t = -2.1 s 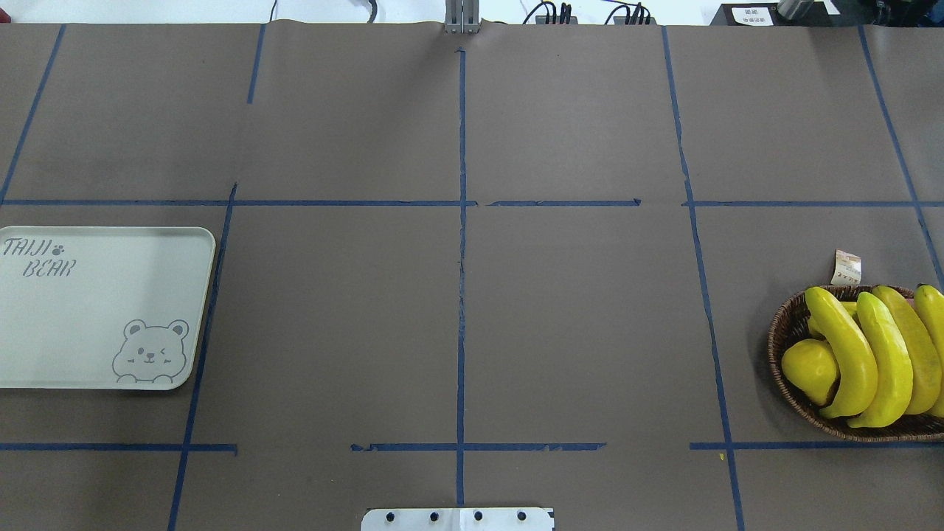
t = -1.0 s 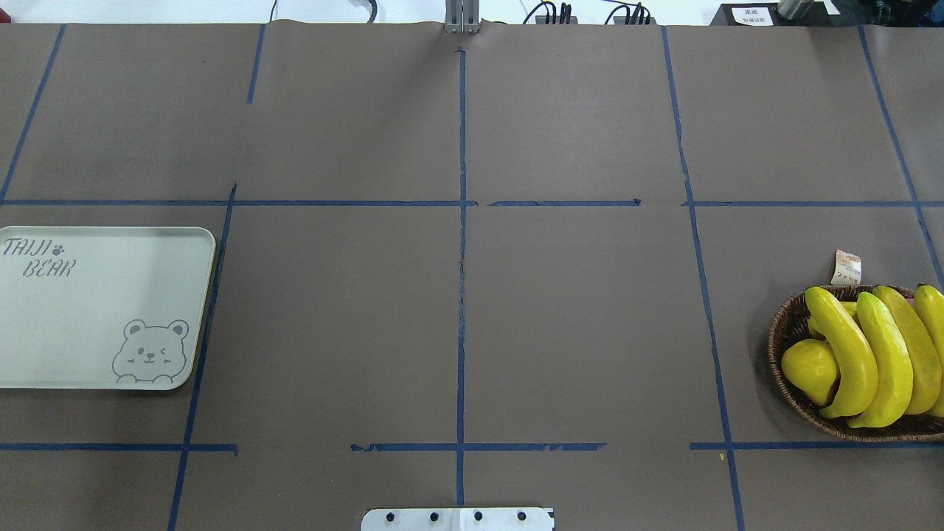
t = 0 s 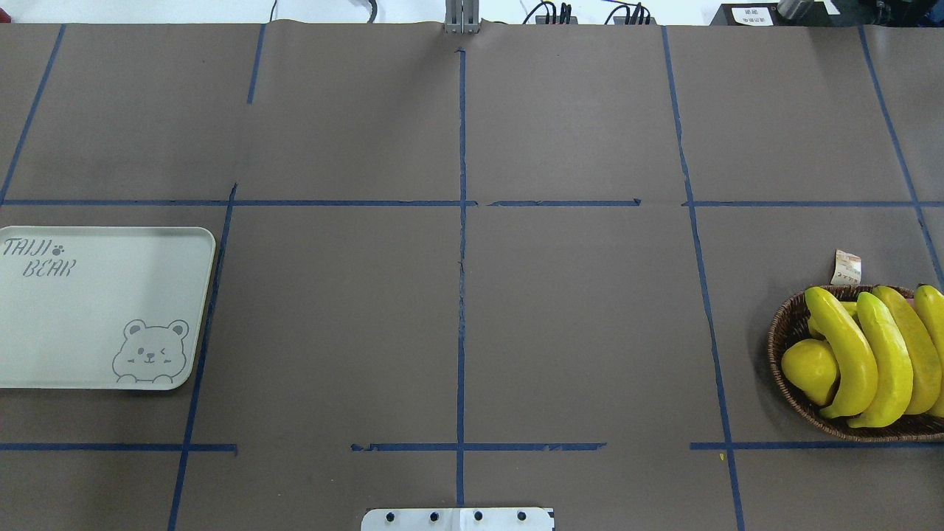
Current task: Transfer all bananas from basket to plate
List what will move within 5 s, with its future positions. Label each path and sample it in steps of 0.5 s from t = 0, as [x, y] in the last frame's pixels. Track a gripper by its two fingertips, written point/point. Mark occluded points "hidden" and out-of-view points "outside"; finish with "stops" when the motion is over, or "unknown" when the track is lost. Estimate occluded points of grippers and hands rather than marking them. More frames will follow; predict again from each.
robot's right gripper: outside outside outside outside outside [942, 357]/outside [943, 369]/outside outside outside stops

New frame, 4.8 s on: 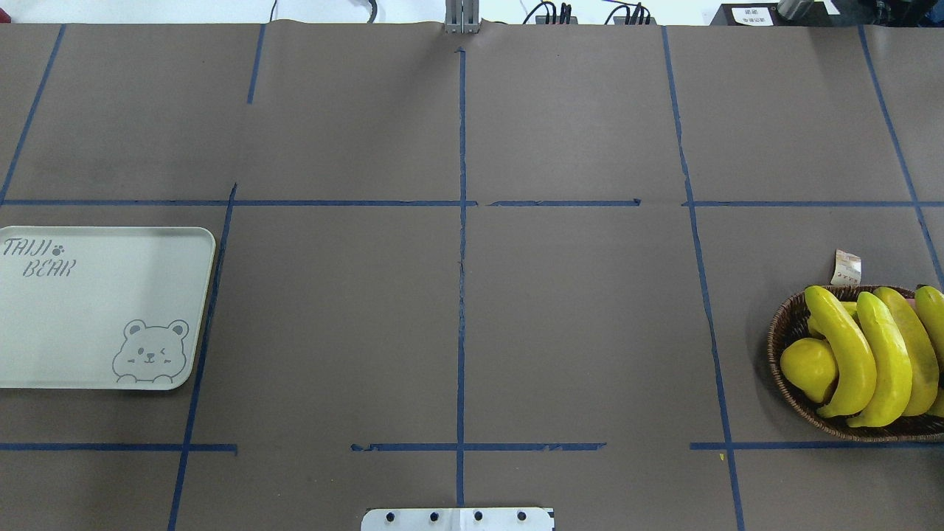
yellow banana: [938, 330] hidden hidden hidden hidden hidden [921, 192] [769, 141] [620, 187] [558, 221] [496, 255]
robot's left gripper: outside outside outside outside outside outside outside outside [84, 149]/[126, 136] [232, 158]/[269, 131] [348, 174]/[380, 128]
robot's right gripper: [940, 381]/outside outside outside outside outside outside outside [746, 166]/[770, 164] [593, 217]/[618, 219] [493, 263]/[520, 265] [466, 288]/[494, 289]

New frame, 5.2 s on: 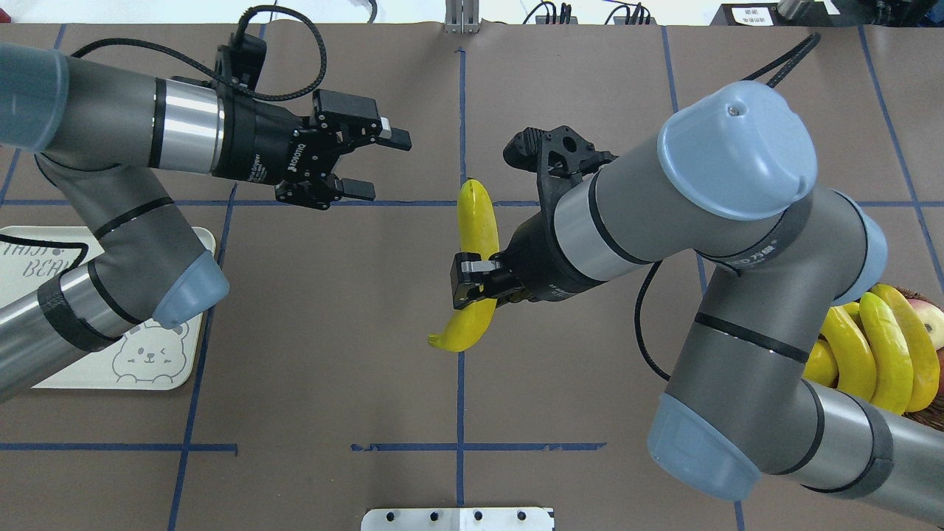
yellow banana: [474, 267] [464, 281] [461, 288] [457, 289] [452, 289] [422, 289] [313, 287] [203, 285] [99, 307] [66, 305] [33, 303]
robot's left gripper: [376, 189]/[409, 143] [434, 228]/[472, 186] [456, 257]/[493, 222] [466, 258]/[487, 238] [461, 258]/[476, 246] [446, 250]/[461, 238] [364, 218]/[380, 206] [208, 251]/[228, 245] [77, 278]/[99, 274] [31, 275]/[54, 272] [23, 279]/[45, 275]
robot's right gripper: [458, 299]/[486, 300] [447, 314]/[475, 314] [444, 317]/[472, 316] [445, 318]/[473, 317] [438, 317]/[482, 316] [438, 307]/[508, 307] [495, 250]/[563, 257] [563, 206]/[628, 219] [611, 198]/[673, 214] [636, 200]/[698, 217] [642, 197]/[704, 215]

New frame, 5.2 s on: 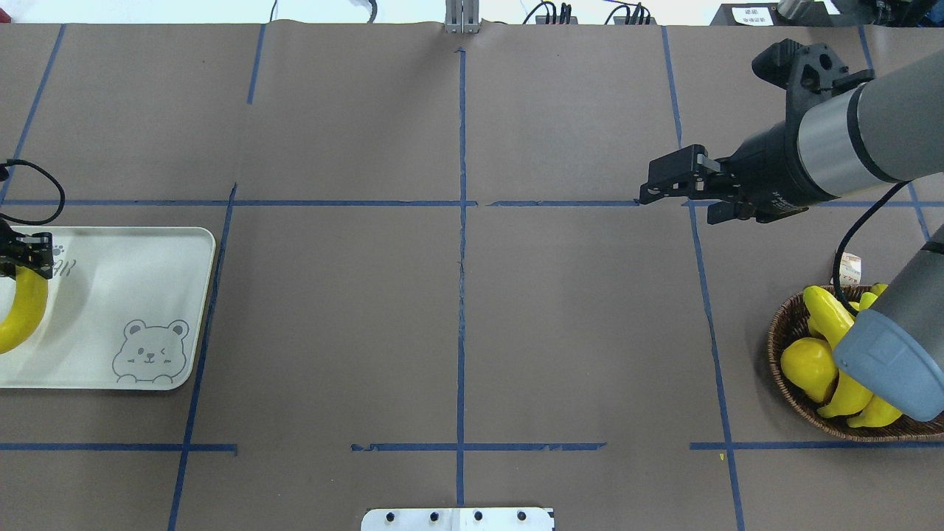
robot's left gripper: [23, 278]/[46, 274] [6, 267]/[43, 263] outside/[42, 235] outside/[63, 213] [29, 223]/[94, 214] [41, 222]/[105, 212] stops
robot's right gripper: [643, 196]/[705, 215] [650, 195]/[712, 213] [712, 208]/[774, 218] [845, 267]/[911, 263] [867, 315]/[929, 316] [864, 353]/[925, 353] [882, 371]/[925, 372] [887, 382]/[929, 382] [887, 388]/[928, 389] [886, 391]/[927, 391] [888, 392]/[921, 392]

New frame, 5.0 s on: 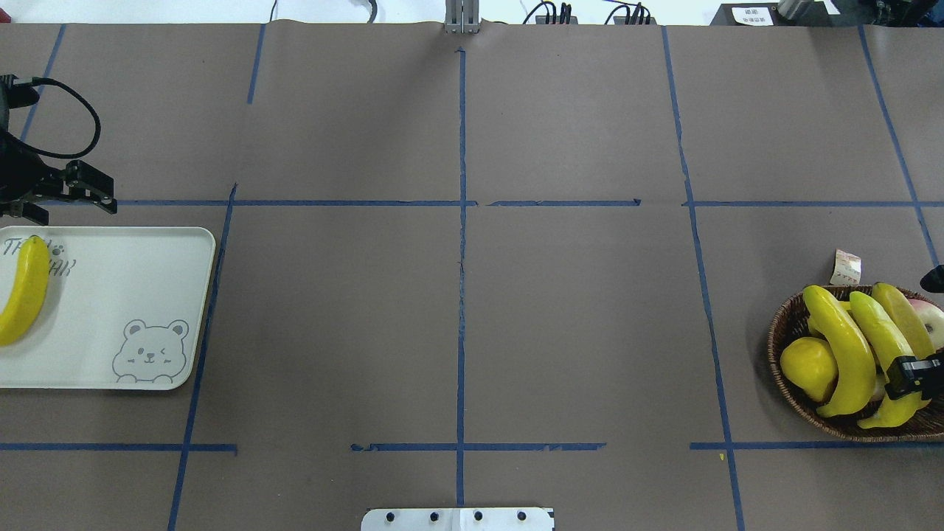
greenish-yellow banana: [892, 358] [906, 345] [922, 329] [931, 299] [850, 229] [672, 217] [538, 258] [499, 267] [466, 276] [463, 284] [454, 281]
robot's left gripper: [47, 219]/[111, 208] [47, 219]/[111, 208] [48, 219]/[112, 208] [47, 219]/[111, 209] [65, 213]/[128, 202] [142, 212]/[202, 199] [267, 215]/[319, 194] [360, 229]/[402, 194] [420, 245]/[465, 208] [452, 278]/[495, 247] [465, 275]/[483, 262]
robot's right gripper: [889, 392]/[920, 392] [897, 386]/[924, 386] [920, 377]/outside outside [841, 249]/[873, 246] [666, 252]/[694, 246] [533, 299]/[560, 297] [472, 313]/[500, 313] [458, 314]/[487, 313] stops

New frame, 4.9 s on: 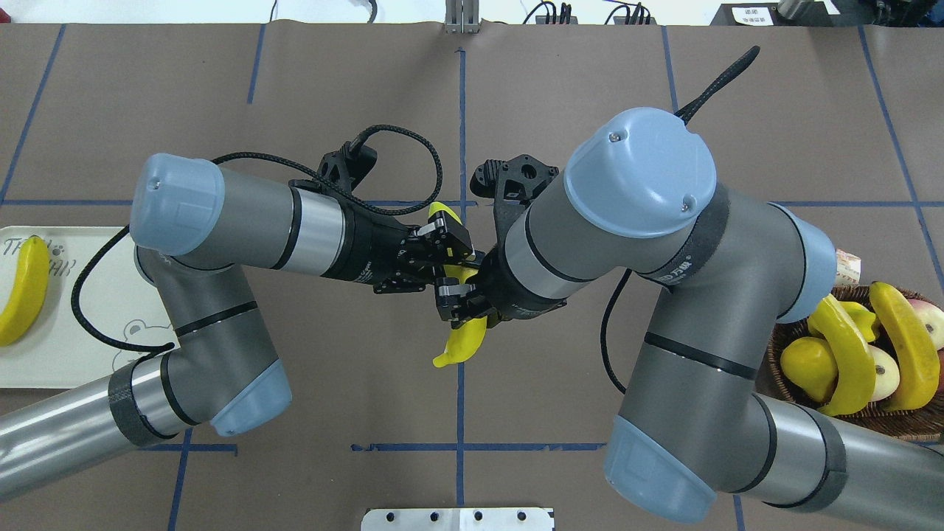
greenish-yellow banana: [463, 285] [415, 266] [367, 247] [297, 236] [160, 263] [82, 292] [65, 295] stops
robot's left gripper: [461, 277]/[487, 258] [460, 271]/[478, 258] [428, 252]/[445, 239] [301, 219]/[319, 209] [152, 258]/[173, 252] [84, 283]/[106, 278] [66, 287]/[88, 282] [50, 285]/[82, 280] [24, 272]/[84, 265] [41, 237]/[101, 227] [77, 215]/[140, 203]
robot's right gripper: [456, 320]/[485, 319] [446, 323]/[495, 321] [443, 322]/[515, 319] [468, 301]/[539, 300] [482, 293]/[553, 293] [485, 293]/[556, 293] [486, 293]/[557, 293] [487, 291]/[557, 292] [513, 292]/[583, 293] [608, 305]/[676, 308] [696, 333]/[764, 332]

